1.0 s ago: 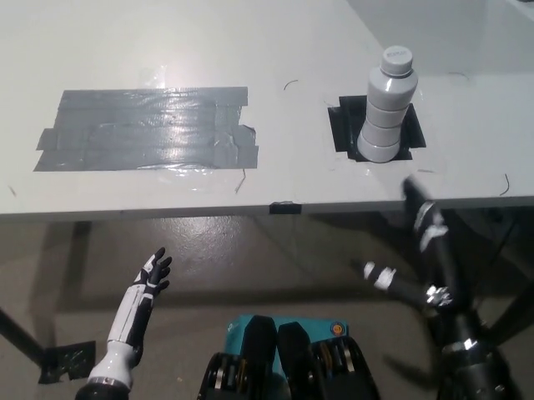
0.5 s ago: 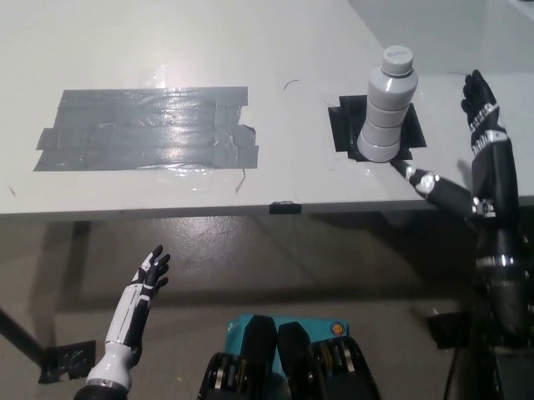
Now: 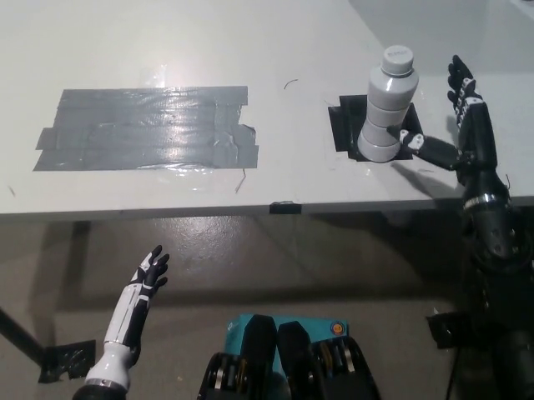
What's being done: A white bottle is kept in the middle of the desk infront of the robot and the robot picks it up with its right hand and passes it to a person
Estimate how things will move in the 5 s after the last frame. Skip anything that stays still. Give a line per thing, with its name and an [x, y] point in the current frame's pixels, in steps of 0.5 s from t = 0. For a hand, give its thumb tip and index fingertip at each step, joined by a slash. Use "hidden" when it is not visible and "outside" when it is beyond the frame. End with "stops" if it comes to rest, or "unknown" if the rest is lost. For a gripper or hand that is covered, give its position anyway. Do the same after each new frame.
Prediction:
white bottle: [387, 107] [387, 107] [413, 87] [436, 42] [410, 8] [293, 51] [297, 90] [296, 87] hidden hidden hidden
left robot hand: [150, 254]/[160, 246] [150, 254]/[160, 246] [151, 254]/[161, 245] [154, 240]/[164, 232] [154, 237]/[164, 228] [155, 238]/[164, 230] [159, 239]/[169, 231] [160, 240]/[170, 232] [162, 241]/[172, 232] [163, 243]/[173, 235] [162, 237]/[172, 229]
right robot hand: [389, 129]/[456, 56] [360, 131]/[415, 64] [395, 98]/[426, 72] [426, 42]/[442, 47] [401, 0]/[421, 12] [286, 78]/[317, 47] [292, 113]/[319, 86] [291, 111]/[317, 82] [281, 116]/[311, 62] [304, 144]/[341, 60] [347, 203]/[396, 105]
human hand: outside outside outside outside outside outside [281, 12]/[249, 40] [285, 38]/[255, 60] outside outside outside

